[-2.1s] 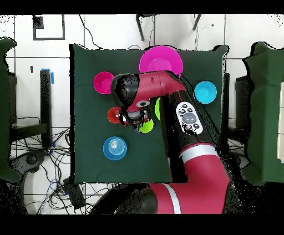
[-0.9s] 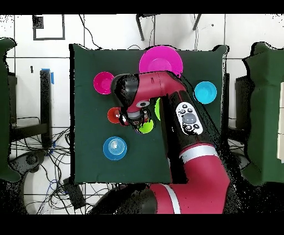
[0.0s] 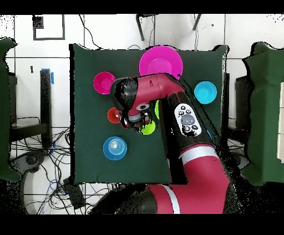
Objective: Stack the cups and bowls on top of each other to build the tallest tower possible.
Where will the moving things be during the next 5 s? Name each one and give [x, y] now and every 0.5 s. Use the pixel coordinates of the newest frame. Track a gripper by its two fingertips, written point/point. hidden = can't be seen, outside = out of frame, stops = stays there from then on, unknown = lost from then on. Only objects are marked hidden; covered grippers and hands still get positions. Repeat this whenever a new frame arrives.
small green cup: [147, 126] [148, 127] [148, 127] [149, 128] [148, 130] [148, 131] stops
gripper: [139, 130]/[139, 130] [140, 130]/[140, 130] [140, 130]/[140, 130] [141, 131]/[141, 131] [140, 133]/[140, 133] [140, 134]/[140, 134] stops

